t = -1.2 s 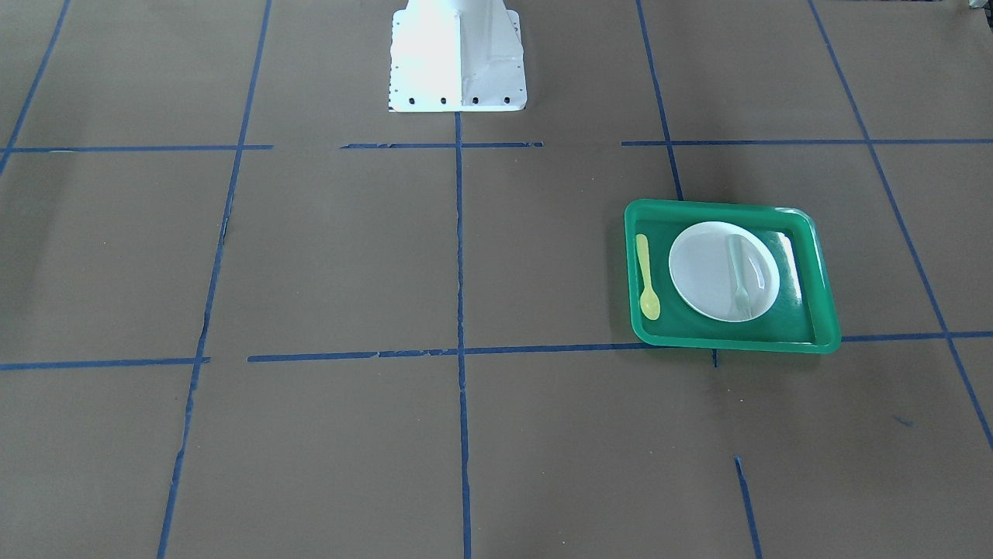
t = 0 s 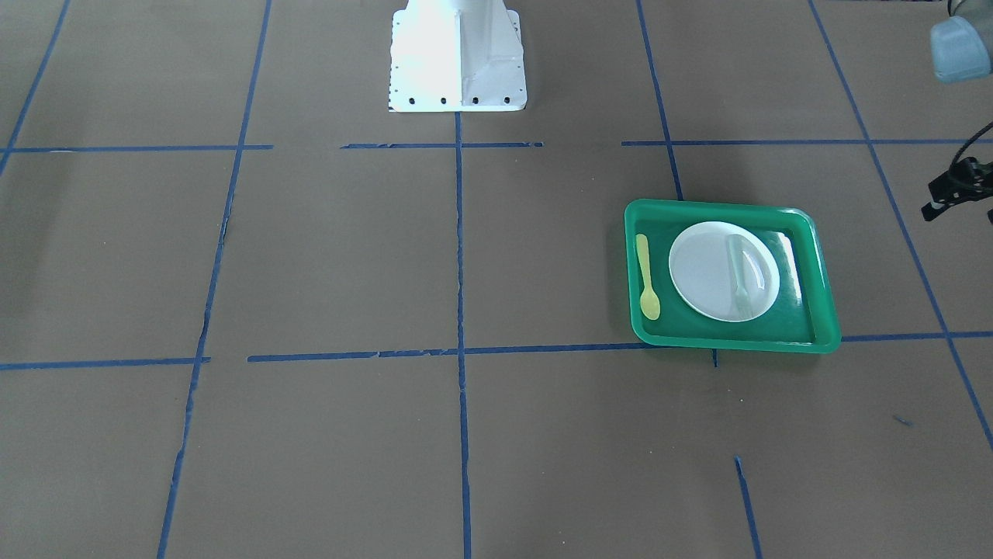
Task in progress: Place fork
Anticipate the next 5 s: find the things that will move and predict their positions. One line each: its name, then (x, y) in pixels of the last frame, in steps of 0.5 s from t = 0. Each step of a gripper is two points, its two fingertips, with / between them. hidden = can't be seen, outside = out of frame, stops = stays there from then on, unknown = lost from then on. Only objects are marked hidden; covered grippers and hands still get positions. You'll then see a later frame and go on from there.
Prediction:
pale green plastic fork: (739, 273) (739, 273) (739, 273) (739, 273) (740, 273) (743, 272) (746, 272) (755, 268) (765, 264) (774, 260) (788, 269)
robot's left gripper: (987, 224)/(926, 217) (900, 232)/(843, 222) (822, 257)/(766, 247) (778, 290)/(726, 286) (769, 288)/(718, 284) (756, 282)/(707, 277) (748, 280)/(716, 277) (737, 272)/(729, 271) (745, 259)/(736, 258) (770, 257)/(761, 256) (807, 269)/(798, 268)

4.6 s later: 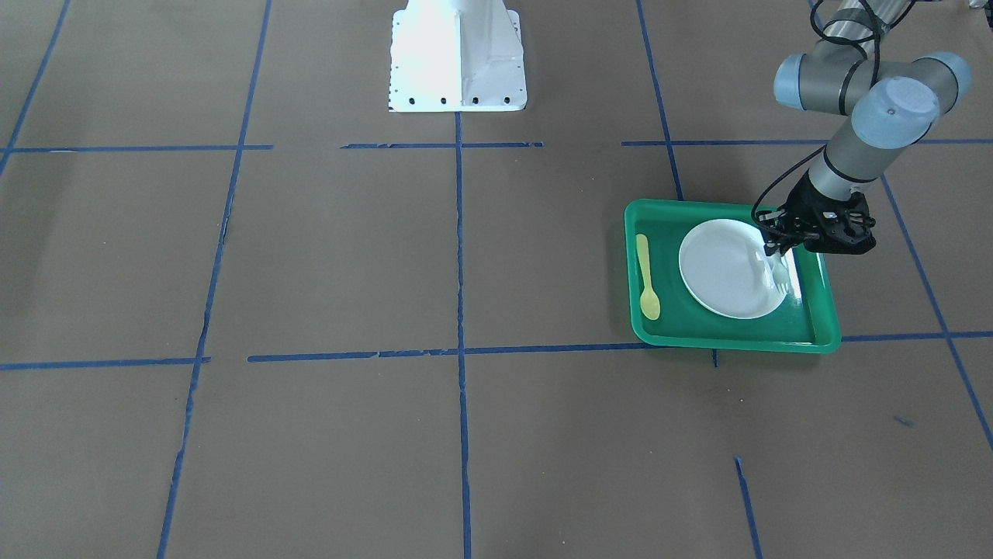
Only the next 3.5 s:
pale green plastic fork: (776, 259) (790, 271) (804, 282) stops
robot's left gripper: (775, 258)/(766, 257) (809, 270)/(801, 270) (812, 274)/(801, 274) (837, 270)/(785, 267) (915, 265)/(856, 253) outside/(983, 227) outside outside

